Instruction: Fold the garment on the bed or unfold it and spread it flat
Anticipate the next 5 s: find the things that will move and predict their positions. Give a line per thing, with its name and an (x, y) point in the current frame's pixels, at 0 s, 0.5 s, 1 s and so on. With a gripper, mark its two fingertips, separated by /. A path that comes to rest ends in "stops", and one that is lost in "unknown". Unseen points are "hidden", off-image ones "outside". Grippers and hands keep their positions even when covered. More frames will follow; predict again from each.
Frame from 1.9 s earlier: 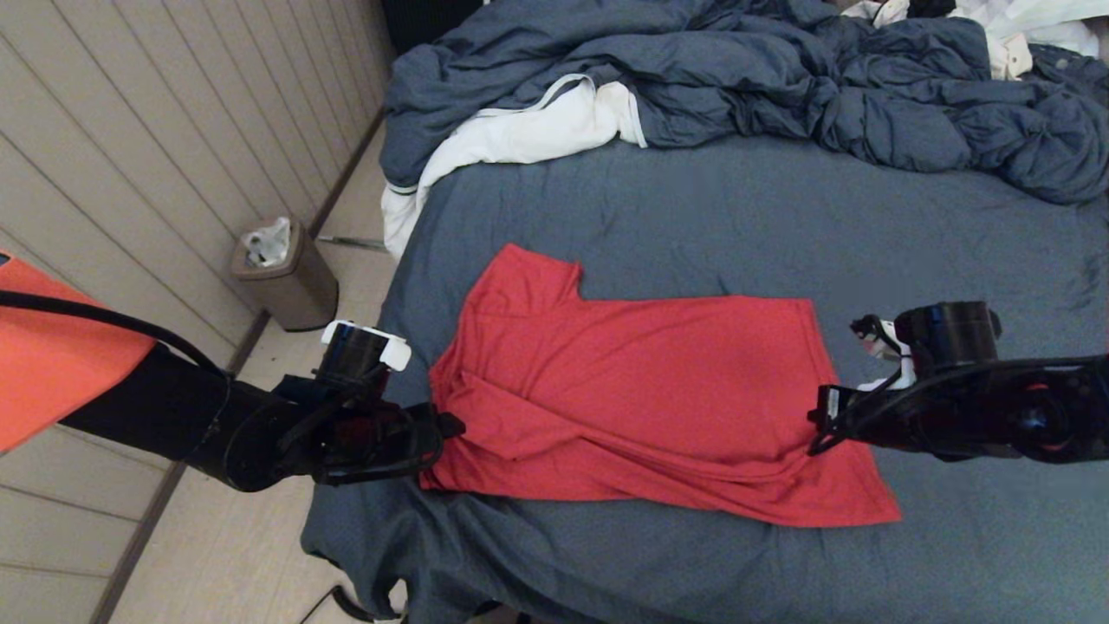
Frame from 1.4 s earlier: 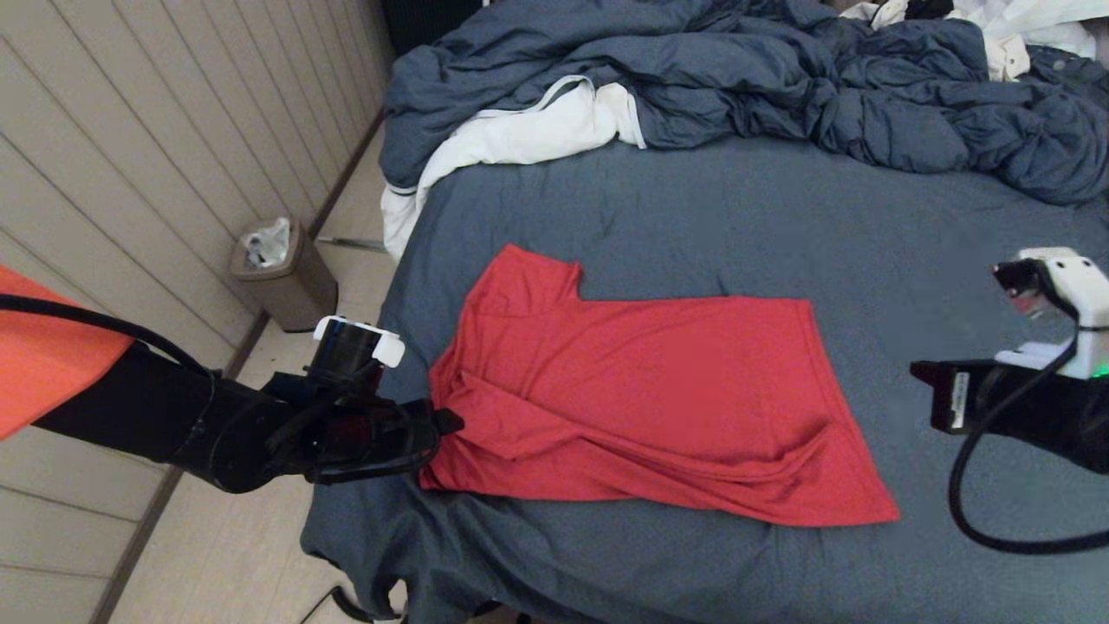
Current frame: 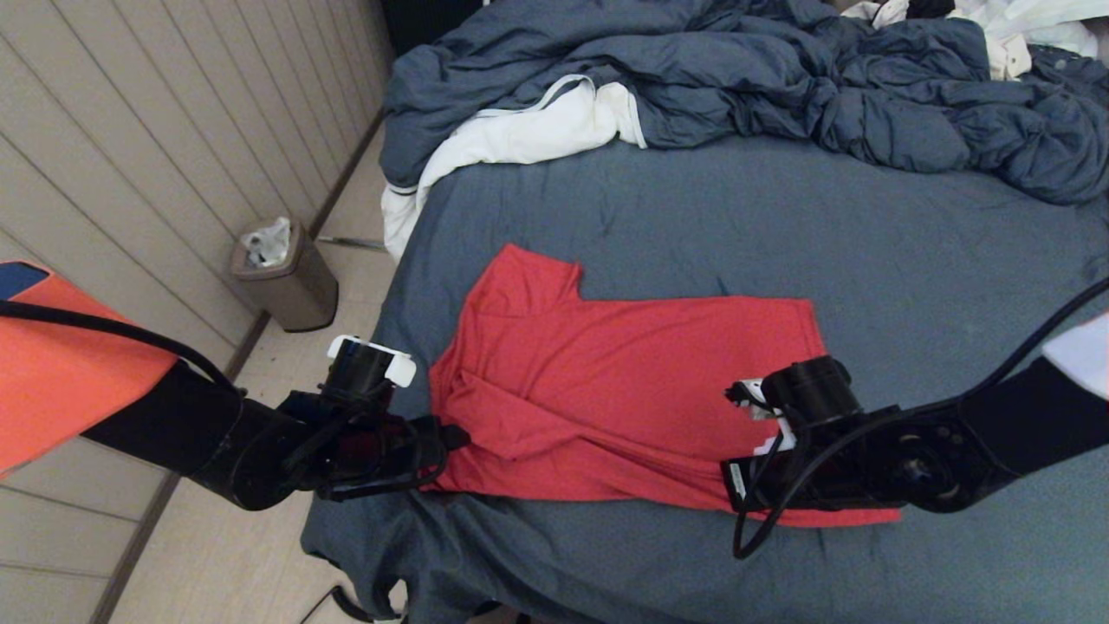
robot's left gripper: (397, 460)/(471, 442) (400, 461)/(474, 443) (402, 455)/(475, 437) (402, 454)/(475, 435) (396, 444)/(471, 423) (394, 434)/(469, 412) stops
robot's right gripper: (732, 492)/(734, 491) (725, 485)/(728, 484) (713, 438)/(716, 438) (716, 405)/(718, 405) (655, 412)/(657, 412) (563, 463)/(565, 462) (530, 464)/(533, 463) (521, 426)/(523, 425) (526, 394)/(529, 393) (547, 361)/(549, 361) (581, 335)/(583, 335)

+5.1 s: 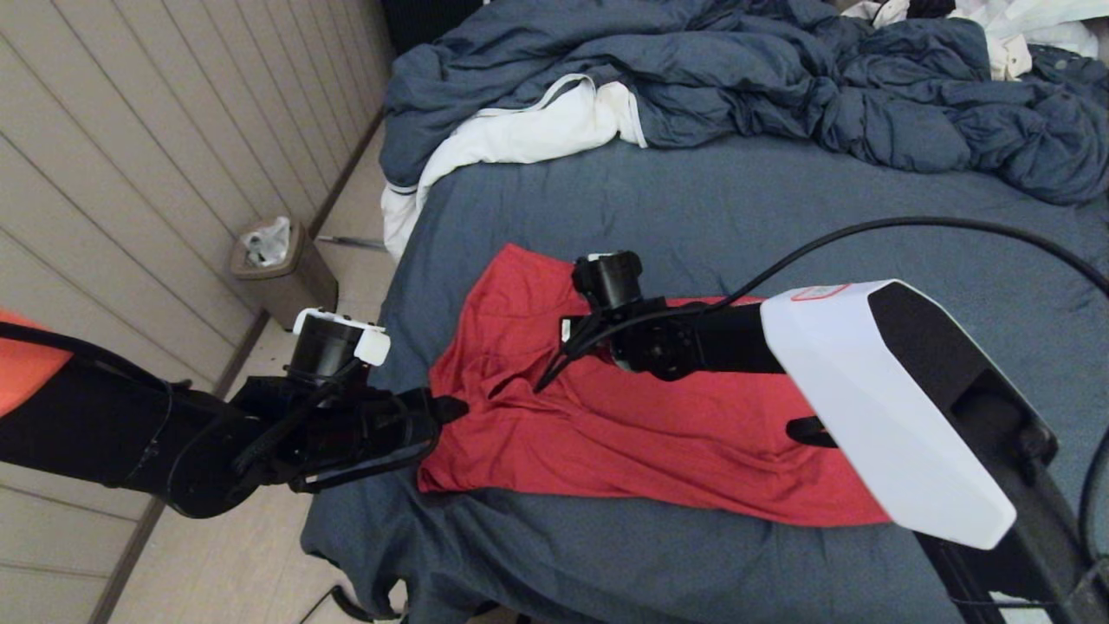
robot's left gripper: (394, 433)/(469, 411) (395, 431)/(469, 408) (388, 420)/(462, 396) (378, 413)/(451, 387) (377, 412)/(451, 386) (378, 413)/(451, 386) (380, 408)/(452, 381) (380, 410)/(451, 383) (380, 410)/(452, 383) (384, 418)/(456, 393) (404, 437)/(477, 418)
robot's right gripper: (582, 333)/(584, 332) (536, 365)/(538, 365) (517, 404)/(519, 403) (514, 398)/(517, 398) (508, 411)/(511, 410) (510, 415)/(512, 414) (531, 375)/(533, 375) (575, 347)/(576, 347) (594, 328)/(596, 328) (619, 326)/(622, 326) (723, 415)/(725, 416)

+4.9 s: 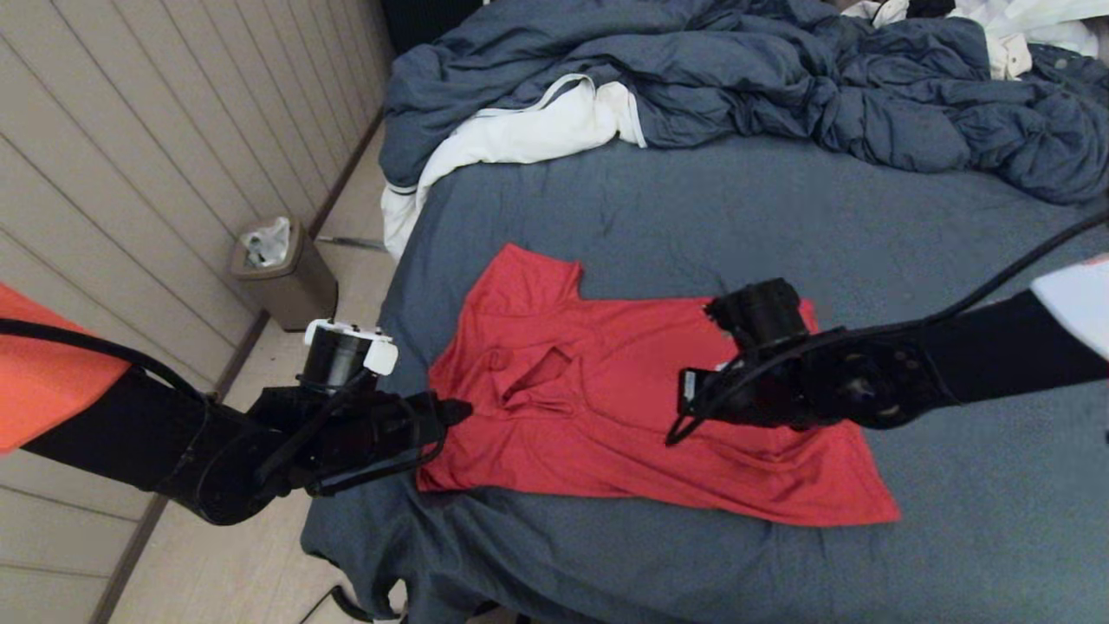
robot's left gripper: (401, 431)/(473, 411) (402, 444)/(476, 431) (399, 450)/(473, 440) (400, 458)/(474, 450) (401, 467)/(474, 459) (412, 476)/(475, 471) (443, 471)/(453, 470) (447, 467)/(451, 467) (448, 463)/(451, 463) (451, 471)/(454, 471) (431, 490)/(435, 490)
robot's right gripper: (692, 404)/(694, 404) (781, 405)/(783, 405) (828, 440)/(861, 446) (824, 446)/(890, 457) (821, 449)/(898, 462) (818, 450)/(900, 464) (825, 468)/(910, 478) (827, 495)/(911, 502) (839, 502)/(882, 506) (864, 502)/(868, 502) (880, 518)/(885, 518)

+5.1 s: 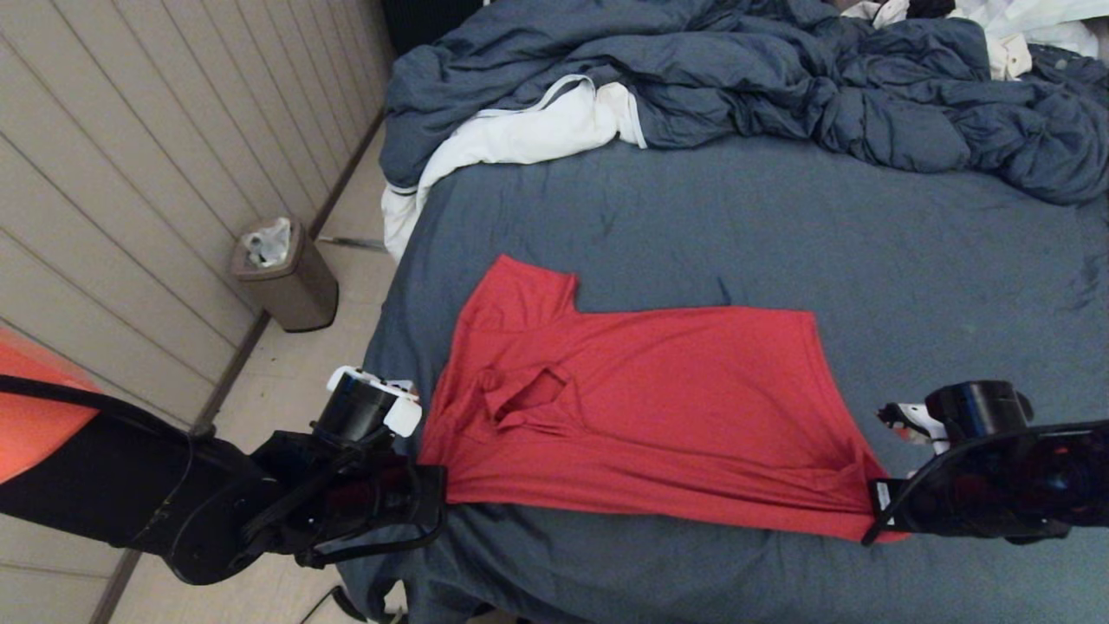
red T-shirt: (645, 414) (646, 443) (647, 451) (648, 456) stops
robot's left gripper: (428, 489)/(432, 489) (414, 530)/(418, 531) (412, 543)/(416, 543) (408, 548)/(427, 551) (382, 518)/(442, 523) (374, 399)/(420, 394) (449, 364)/(450, 364) (450, 369)/(473, 367) (429, 365)/(478, 362) (432, 357)/(490, 352) (443, 363)/(483, 360)
robot's right gripper: (883, 520)/(887, 520) (897, 552)/(901, 552) (899, 566)/(903, 566) (891, 567)/(909, 567) (870, 536)/(933, 538) (877, 441)/(917, 444) (839, 371)/(842, 371) (792, 367)/(823, 368) (772, 365)/(826, 367) (764, 361)/(825, 364) (763, 358)/(828, 361)

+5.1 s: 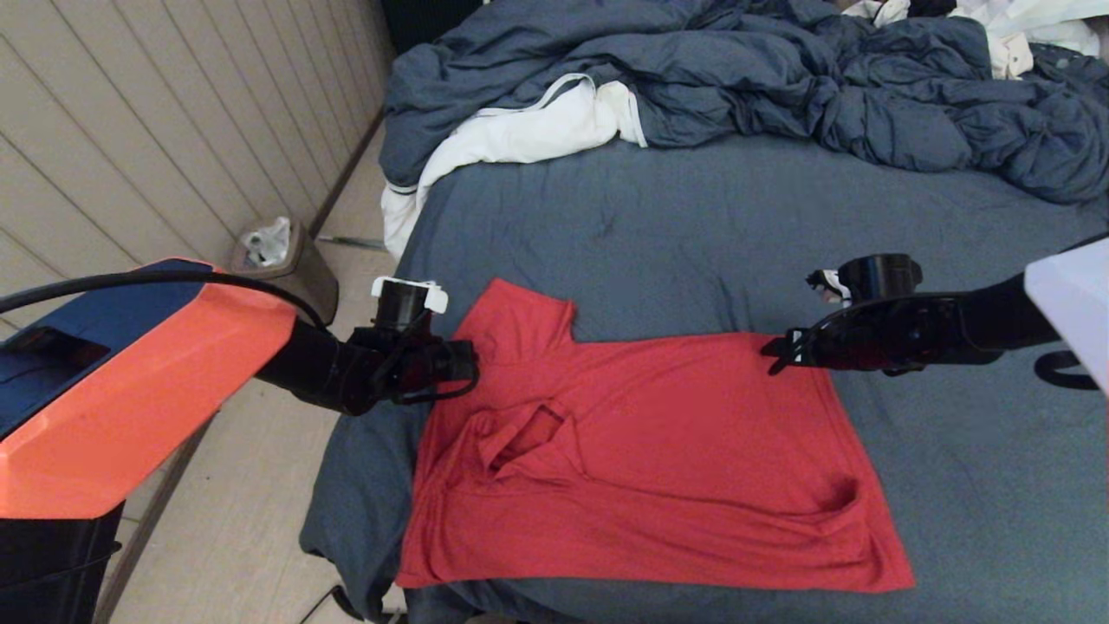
robot's left gripper: (449, 360)/(479, 358) (463, 356)/(464, 356) (464, 355)/(465, 355) (465, 347)/(467, 347) (448, 326)/(449, 326) (441, 311)/(442, 311) (428, 327)/(429, 327) (418, 345)/(420, 345) (427, 337)/(428, 337) (431, 322)/(433, 322) (411, 350)/(413, 350)
robot's right gripper: (764, 356)/(829, 359) (764, 351)/(831, 356) (771, 355)/(823, 358) (796, 353)/(798, 353) (801, 341)/(803, 341) (807, 326)/(809, 326) (819, 332)/(822, 333) (827, 361)/(829, 362) (825, 334)/(827, 334) (819, 332)/(821, 332) (838, 361)/(840, 361)

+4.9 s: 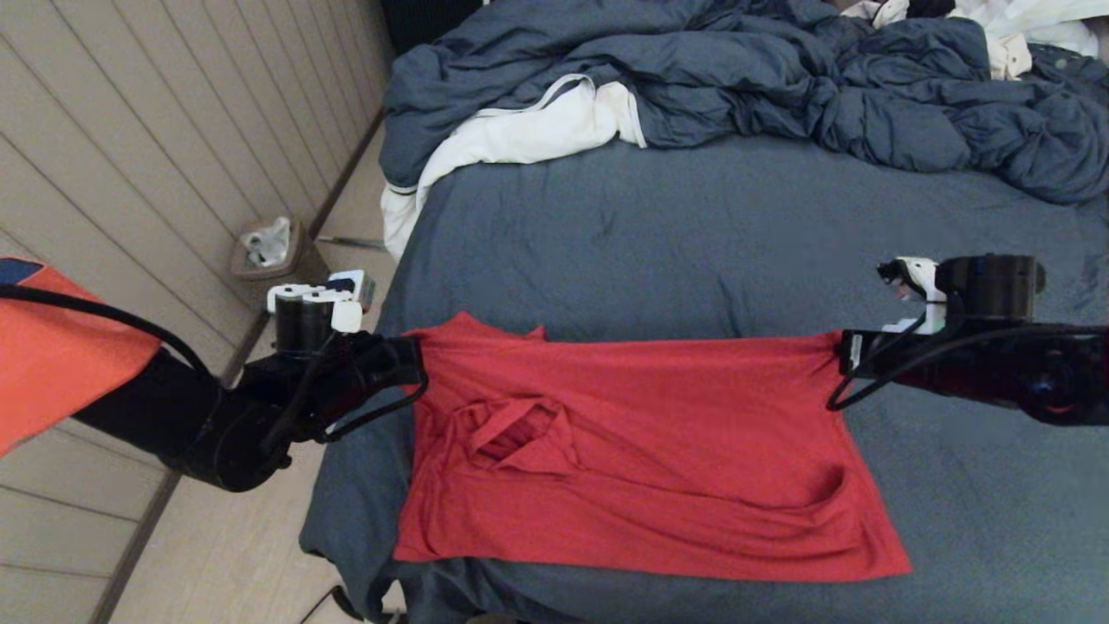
red T-shirt: (643, 454) (643, 469) (643, 480) stops
robot's left gripper: (413, 346)/(414, 346) (419, 378)/(420, 377) (430, 422)/(431, 422) (426, 458)/(427, 458) (407, 457)/(445, 461) (384, 423)/(445, 426) (415, 361)/(440, 360) (463, 353)/(465, 353) (455, 354)/(482, 355) (449, 366)/(500, 369) (473, 371)/(492, 373)
robot's right gripper: (836, 355)/(838, 355) (850, 391)/(852, 391) (842, 438)/(845, 438) (838, 449)/(841, 449) (819, 440)/(863, 440) (815, 401)/(878, 402) (816, 379)/(824, 381) (820, 399)/(822, 400) (821, 408)/(824, 409) stops

